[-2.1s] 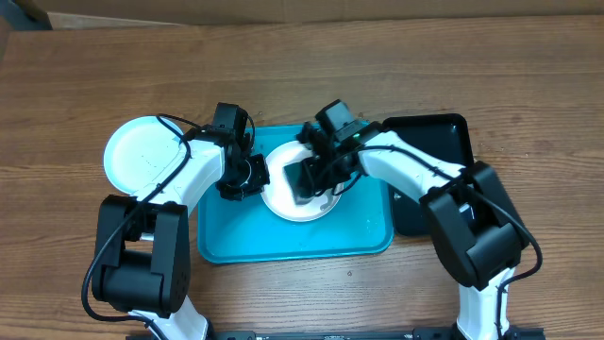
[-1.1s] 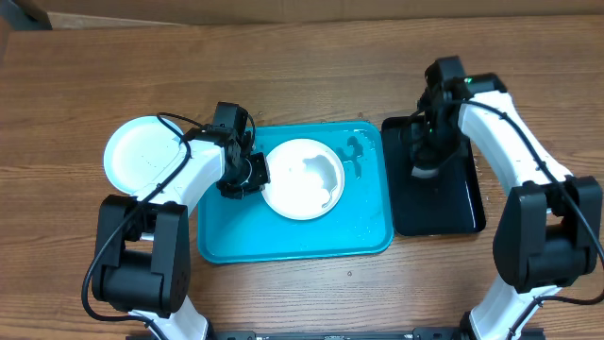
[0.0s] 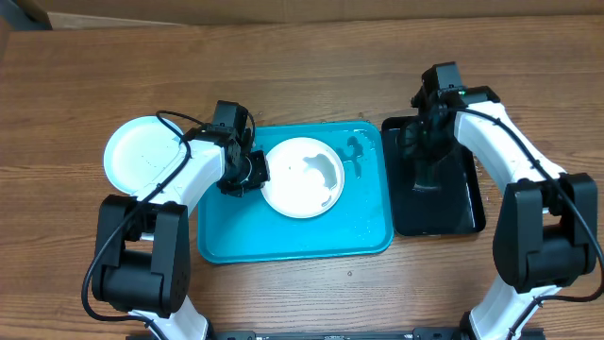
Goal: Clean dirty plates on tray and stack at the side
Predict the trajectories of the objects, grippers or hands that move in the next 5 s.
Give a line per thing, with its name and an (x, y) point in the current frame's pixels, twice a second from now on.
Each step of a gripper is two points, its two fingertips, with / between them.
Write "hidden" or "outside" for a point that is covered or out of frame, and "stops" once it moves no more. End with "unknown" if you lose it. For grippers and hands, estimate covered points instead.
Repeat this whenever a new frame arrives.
white plate: (303, 178) (303, 178) (303, 178) (303, 178) (302, 178) (300, 178) (297, 166) (312, 119) (389, 125) (448, 130) (467, 139)
robot's left gripper: (260, 183)/(263, 182) (261, 182)/(262, 182) (261, 182)/(262, 182) (260, 182)/(261, 181) (253, 184)/(263, 181) (255, 187)/(260, 185) (253, 172)/(253, 172) (264, 118)/(264, 118) (346, 119)/(346, 119) (407, 120)/(407, 120) (442, 127)/(442, 127)
robot's right gripper: (411, 153)/(411, 153) (399, 154)/(399, 154) (387, 154)/(387, 154) (386, 153)/(386, 153) (423, 112)/(424, 112) (517, 103)/(554, 128) (527, 105)/(564, 132) stops

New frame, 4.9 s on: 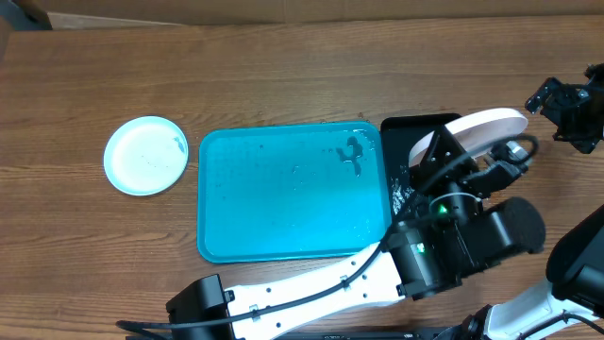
white plate: (468, 138) (463, 145) (459, 153) (399, 148) (245, 108) (133, 138) (140, 153) (144, 155) stops
robot's left gripper: (440, 128)/(440, 128) (439, 125)/(439, 125) (429, 142)/(429, 142) (363, 131)/(363, 131) (189, 129)/(189, 129) (102, 169)/(102, 169) (109, 181)/(111, 179) (124, 174)/(147, 145) (191, 151)/(219, 129) (200, 153)/(235, 136) (195, 154)/(231, 138)

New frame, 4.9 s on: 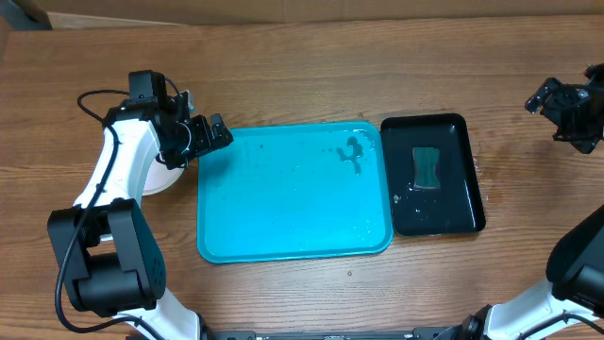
robot's left gripper: (195, 154)/(231, 138) (195, 154)/(231, 138) (194, 154)/(230, 138) (194, 154)/(230, 138) (194, 154)/(230, 138) (194, 154)/(230, 138) (194, 154)/(230, 138) (194, 154)/(230, 138) (194, 154)/(230, 138) (194, 154)/(230, 138) (152, 116)/(201, 104)
robot's right gripper: (527, 105)/(564, 132) (527, 105)/(564, 132) (488, 67)/(544, 79) (517, 148)/(598, 124) (484, 195)/(554, 175) (452, 191)/(509, 175) (432, 197)/(480, 188) stops

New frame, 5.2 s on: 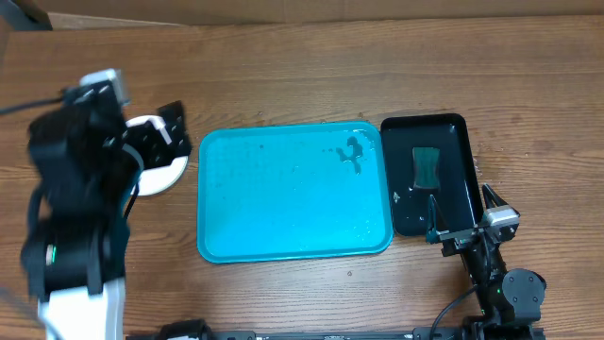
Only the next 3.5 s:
robot's left gripper: (116, 122)/(174, 108) (124, 208)/(179, 192) (120, 190)/(178, 185) (143, 187)/(195, 184) (160, 203)/(208, 196) stops

